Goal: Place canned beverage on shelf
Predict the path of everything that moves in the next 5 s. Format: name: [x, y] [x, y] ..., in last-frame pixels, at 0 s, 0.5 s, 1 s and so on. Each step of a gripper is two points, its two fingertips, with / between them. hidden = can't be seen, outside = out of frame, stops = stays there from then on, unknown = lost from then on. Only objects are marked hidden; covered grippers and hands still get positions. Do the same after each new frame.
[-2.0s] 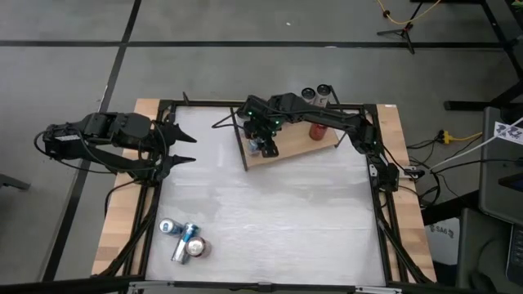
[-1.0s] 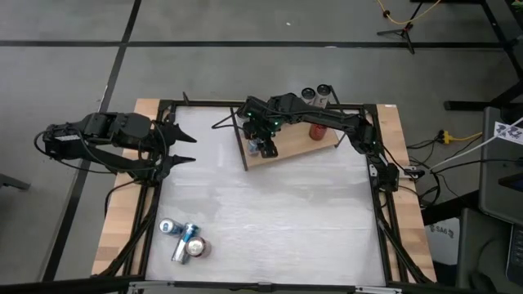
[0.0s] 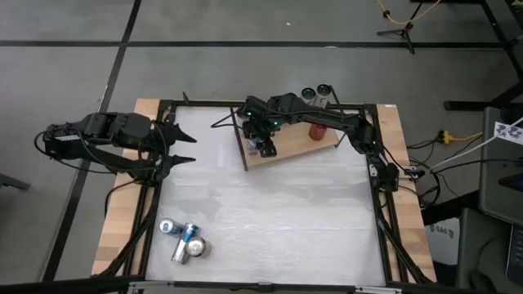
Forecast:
robot's left gripper: [197, 142]/[196, 159] [197, 142]/[196, 159] [198, 142]/[197, 158] [207, 155]/[205, 168] [206, 205]/[204, 217] [183, 246]/[192, 255] [185, 251]/[197, 258] [185, 250]/[197, 258] [182, 253]/[199, 262] [188, 249]/[204, 258] [188, 245]/[206, 252]
robot's right gripper: [255, 148]/[253, 136] [255, 150]/[252, 133] [256, 149]/[253, 132] [264, 145]/[262, 126] [271, 170]/[268, 150] [273, 187]/[268, 166] stops

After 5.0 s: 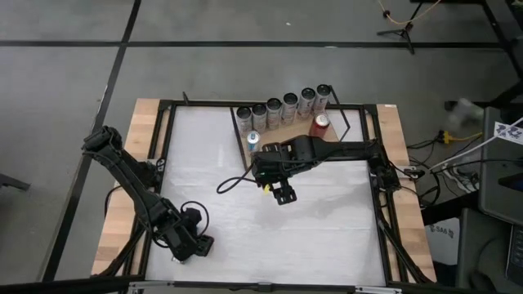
red soda can: hidden hidden hidden hidden hidden [221, 223] [240, 183] [226, 190] [216, 195] stops
robot's left gripper: [188, 245]/[206, 252] [191, 241]/[208, 246] [193, 243]/[211, 249] [194, 243]/[210, 249] [195, 243]/[210, 250] [216, 219]/[225, 233] [235, 174]/[233, 191] [226, 174]/[217, 189] [215, 186]/[205, 200] stops
robot's right gripper: [272, 190]/[267, 169] [272, 190]/[267, 169] [273, 189]/[267, 169] [275, 189]/[269, 169] [275, 189]/[269, 169] [285, 185]/[279, 163] [290, 182]/[289, 159] [271, 178]/[275, 156] [266, 177]/[269, 155] stops

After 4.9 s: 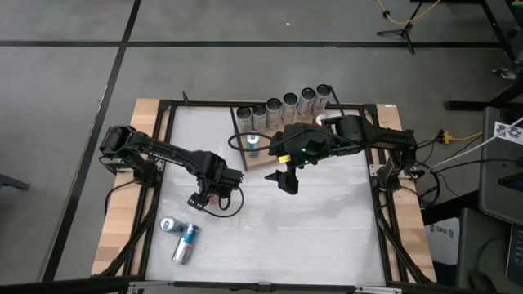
robot's left gripper: [214, 185]/[204, 200] [213, 187]/[204, 203] [219, 188]/[209, 204] [219, 187]/[209, 205] [220, 183]/[209, 201] [204, 171]/[194, 192] [183, 157]/[176, 179] [176, 146]/[172, 169] stops
robot's right gripper: [266, 177]/[269, 155] [266, 177]/[269, 155] [266, 177]/[269, 155] [266, 177]/[269, 155] [265, 173]/[269, 151] [249, 180]/[253, 158] [207, 186]/[213, 165] [199, 194]/[209, 175] [201, 193]/[212, 176] [202, 196]/[213, 179] [204, 198]/[214, 181]

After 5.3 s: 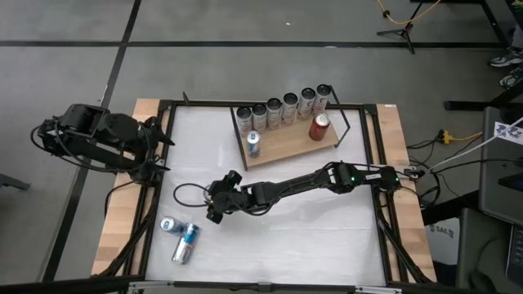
red soda can: [214, 195] [214, 195] [220, 195] [247, 178] [278, 158] [293, 146] [303, 136] [300, 135] stops
robot's left gripper: [176, 146]/[171, 169] [176, 146]/[171, 169] [176, 146]/[171, 169] [176, 146]/[171, 169] [182, 142]/[178, 166] [193, 128]/[195, 153] [212, 132]/[215, 157] [220, 136]/[223, 160] stops
robot's right gripper: [205, 200]/[215, 183] [206, 199]/[214, 185] [213, 199]/[220, 184] [226, 191]/[232, 174] [269, 166]/[273, 146] [310, 143]/[312, 124] [302, 139]/[303, 123] [297, 137]/[297, 123] stops

